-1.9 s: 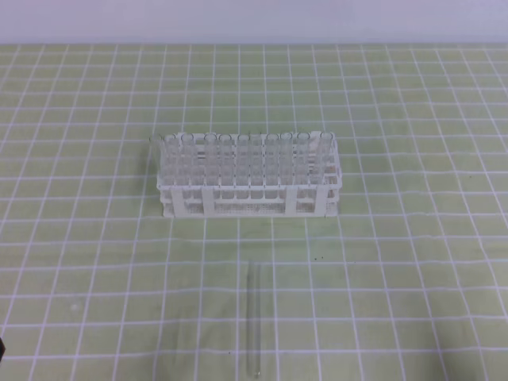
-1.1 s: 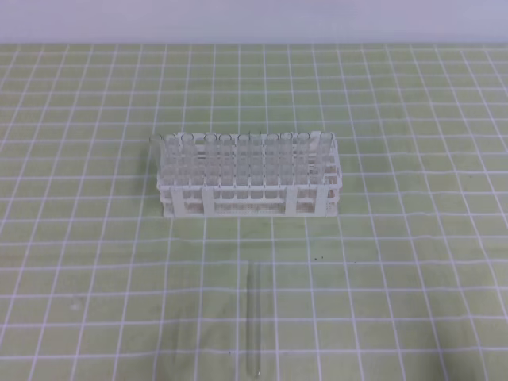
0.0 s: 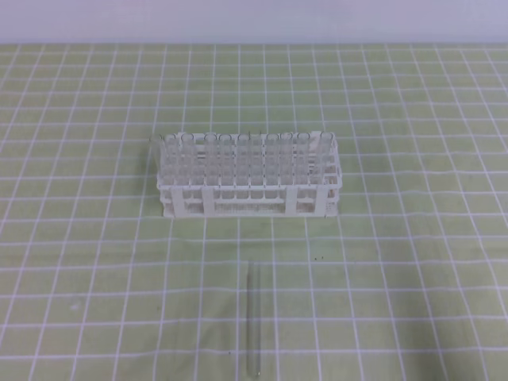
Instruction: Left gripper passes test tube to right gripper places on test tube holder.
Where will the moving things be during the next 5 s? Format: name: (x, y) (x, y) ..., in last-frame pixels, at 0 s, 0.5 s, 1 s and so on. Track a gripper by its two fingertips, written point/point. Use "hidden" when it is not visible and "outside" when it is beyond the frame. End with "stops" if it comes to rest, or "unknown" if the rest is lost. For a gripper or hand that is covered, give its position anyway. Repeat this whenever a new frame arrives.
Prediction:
left gripper: outside outside outside (170, 270)/(170, 283) (197, 284)/(187, 292) (241, 308)/(215, 308) (286, 332)/(243, 325) (283, 345)/(244, 337) (279, 358)/(245, 348) (268, 360)/(240, 351) (255, 356)/(238, 348)
right gripper: outside outside outside (498, 299)/(500, 283) (499, 302)/(500, 285) (500, 306)/(501, 288) (501, 310)/(501, 292) stops

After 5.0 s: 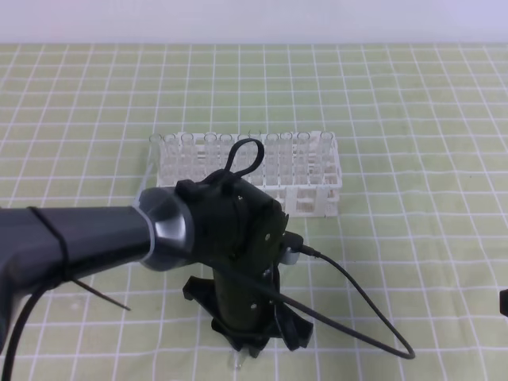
clear glass test tube: (255, 314) (257, 309) (314, 230) (268, 172) (164, 187) (125, 186) (131, 182) (144, 186) (164, 190) (169, 188) (186, 203)
left gripper: (255, 356)/(238, 348) (258, 353)/(241, 345) (296, 256)/(300, 259) (245, 214)/(260, 224) (159, 234)/(178, 244) (132, 229)/(152, 238) (137, 221)/(156, 232) (144, 225)/(164, 236) (165, 228)/(184, 240) (175, 226)/(194, 239) (187, 243)/(204, 256)
right gripper: (501, 310)/(501, 292) (502, 311)/(502, 293) (491, 309)/(491, 292) (485, 243)/(487, 225) (414, 186)/(415, 167) (352, 163)/(355, 144) (358, 155)/(367, 138) (340, 157)/(351, 142) (270, 153)/(300, 132) (214, 153)/(257, 123) (179, 170)/(224, 137)

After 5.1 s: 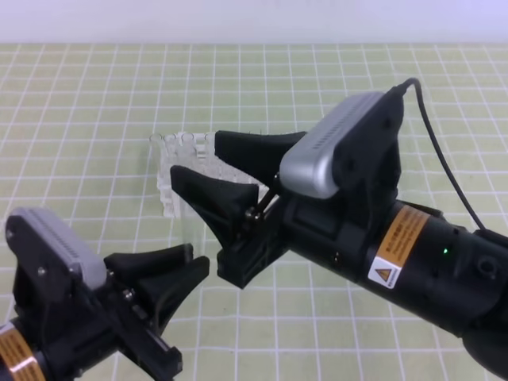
clear glass test tube: (190, 206) (192, 209) (192, 209) (193, 209) (195, 208) (199, 210) (202, 212) (225, 220) (248, 228) (255, 219) (290, 174)
left gripper: (189, 247)/(206, 260) (192, 247)/(209, 262) (192, 248)/(210, 264) (192, 248)/(210, 264) (192, 247)/(210, 264) (190, 244)/(213, 269) (188, 242)/(215, 274) (97, 250)/(119, 276) (14, 274)/(30, 292) (47, 335)/(62, 353) (61, 346)/(75, 361)
right gripper: (173, 174)/(217, 141) (163, 175)/(206, 144) (149, 171)/(193, 140) (149, 166)/(189, 138) (153, 164)/(181, 144) (157, 167)/(180, 149) (161, 169)/(179, 155) (181, 175)/(197, 160) (199, 179)/(215, 164) (209, 170)/(224, 155) (252, 122)/(267, 109)

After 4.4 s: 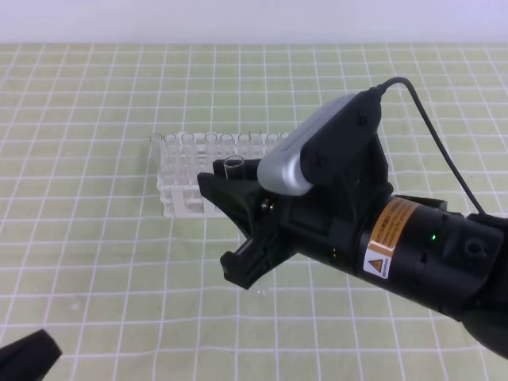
clear glass test tube: (248, 228) (283, 183) (318, 139) (341, 112) (357, 100) (359, 100) (338, 111) (336, 129) (333, 135) (332, 137) (331, 140)
left gripper: (44, 333)/(60, 352) (59, 344)/(72, 359) (73, 355)/(85, 367) (79, 360)/(90, 370) stops
right gripper: (200, 179)/(215, 164) (243, 132)/(259, 118) (286, 84)/(302, 72) (316, 56)/(333, 45) (336, 44)/(354, 34) (342, 45)/(359, 36) (327, 58)/(341, 49) (322, 78)/(337, 70) (317, 84)/(332, 76) (316, 88)/(330, 79) (314, 92)/(327, 83)

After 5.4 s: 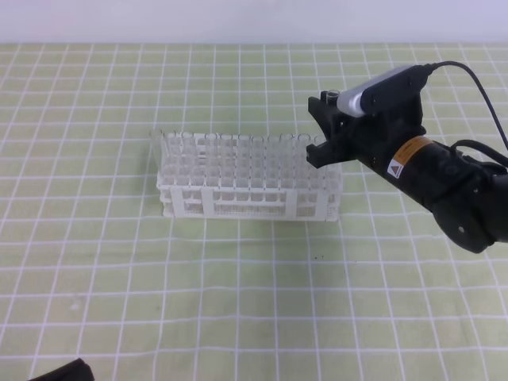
clear glass test tube: (328, 148) (327, 148) (327, 148) (333, 168) stops
right gripper: (310, 102)/(323, 94) (309, 101)/(321, 93) (310, 102)/(323, 93) (321, 98)/(344, 86) (371, 76)/(395, 63) outside outside outside outside outside outside

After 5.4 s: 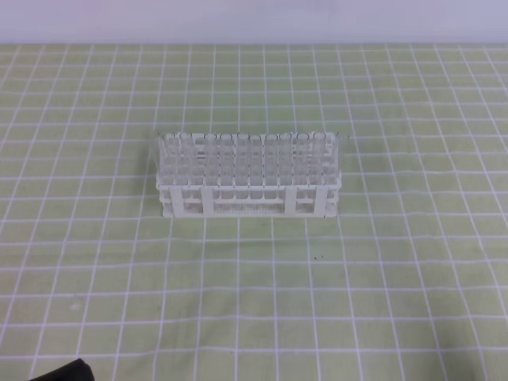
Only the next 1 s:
left gripper: (79, 360)/(90, 370) (42, 331)/(55, 341) outside

